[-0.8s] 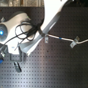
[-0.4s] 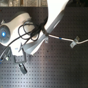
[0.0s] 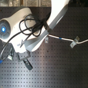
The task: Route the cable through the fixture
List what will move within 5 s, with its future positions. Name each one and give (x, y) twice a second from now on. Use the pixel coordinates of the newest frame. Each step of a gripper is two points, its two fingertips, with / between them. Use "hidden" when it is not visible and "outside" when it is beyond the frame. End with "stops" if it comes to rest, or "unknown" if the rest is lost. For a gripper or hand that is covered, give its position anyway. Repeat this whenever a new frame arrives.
white cable with colored bands: (47, 35) (47, 35) (47, 35) (47, 35) (47, 35) (47, 35) (47, 35) (47, 35) (47, 35) (46, 36) (46, 37)
robot gripper: (27, 34)/(26, 36) (26, 34)/(26, 35) (25, 34)/(25, 36) (24, 35)/(24, 37) (23, 35)/(24, 37) (23, 35)/(24, 37) (24, 34)/(24, 36) (23, 35)/(24, 37) (22, 35)/(23, 37) (21, 34)/(21, 36) (20, 34)/(20, 36)

